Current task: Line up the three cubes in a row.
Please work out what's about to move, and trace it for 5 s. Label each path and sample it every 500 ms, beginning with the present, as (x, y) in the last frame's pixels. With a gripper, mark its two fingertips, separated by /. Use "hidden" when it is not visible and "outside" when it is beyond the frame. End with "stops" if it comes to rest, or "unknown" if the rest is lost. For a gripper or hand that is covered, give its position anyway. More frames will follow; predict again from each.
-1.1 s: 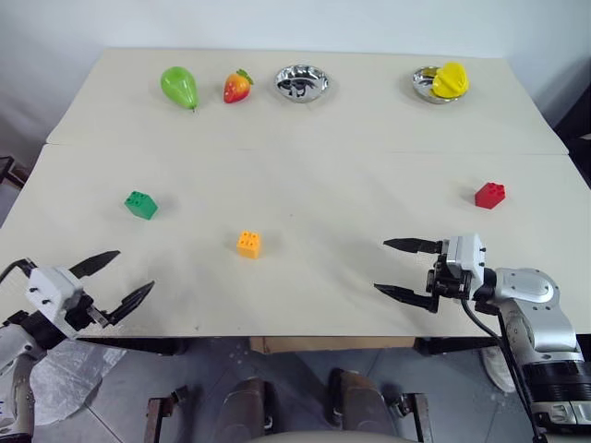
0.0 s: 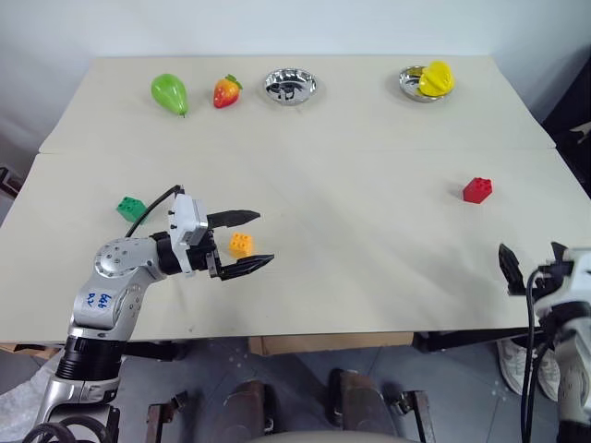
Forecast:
red cube: (477, 190) (449, 193) (418, 200) (386, 206) (356, 234) (356, 235) (358, 235) (356, 235) (358, 235) (362, 236) (367, 237)
green cube: (132, 209) (129, 211) (128, 211) (127, 211) (128, 211) (128, 212) (130, 211) (127, 212) (122, 208) (189, 213) (274, 222)
left gripper: (260, 215)/(274, 257) (250, 216)/(265, 257) (237, 217)/(254, 258) (224, 218)/(242, 259) (210, 226)/(230, 266) (147, 244)/(177, 272) (28, 283)/(75, 285) (99, 201)/(139, 212) (112, 214)/(132, 217) (180, 214)/(195, 222) (265, 217)/(273, 231)
right gripper: (552, 242)/(501, 244) (503, 212)/(465, 218) (446, 203)/(424, 217) (389, 194)/(382, 215) (356, 212)/(358, 241) (363, 209)/(367, 252) (385, 243)/(383, 289) (377, 229)/(376, 278) (373, 226)/(370, 276) (388, 229)/(382, 277) (406, 233)/(397, 281)

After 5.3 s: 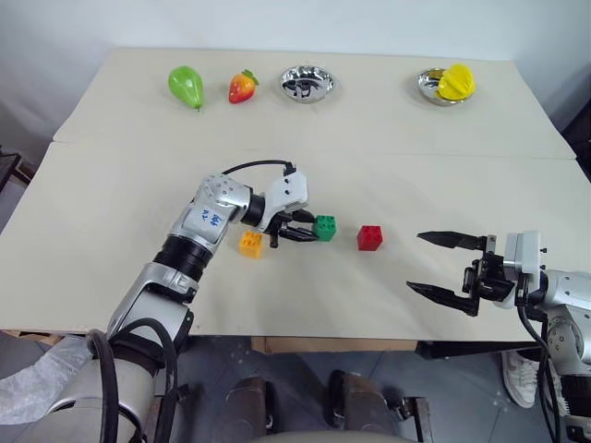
green cube: (324, 228) (323, 233) (313, 234) (318, 234) stops
orange cube: (250, 244) (250, 244) (240, 247) (246, 245) (247, 246) (246, 246) (246, 239) (274, 225) (283, 234) stops
left gripper: (316, 219)/(319, 237) (322, 213)/(323, 245) (232, 198)/(242, 236) (121, 261)/(149, 287) (184, 257)/(219, 277) (223, 243)/(257, 258) (233, 239)/(249, 251) (266, 217)/(270, 236) (270, 227)/(273, 248) (245, 234)/(247, 265) (226, 232)/(234, 270)
right gripper: (416, 235)/(406, 282) (416, 236)/(406, 283) (393, 231)/(387, 278) (359, 229)/(359, 281) (385, 239)/(382, 288) (386, 250)/(383, 298) (388, 254)/(385, 302) (402, 259)/(395, 305) (417, 259)/(405, 304) (417, 250)/(405, 294) (421, 245)/(410, 291)

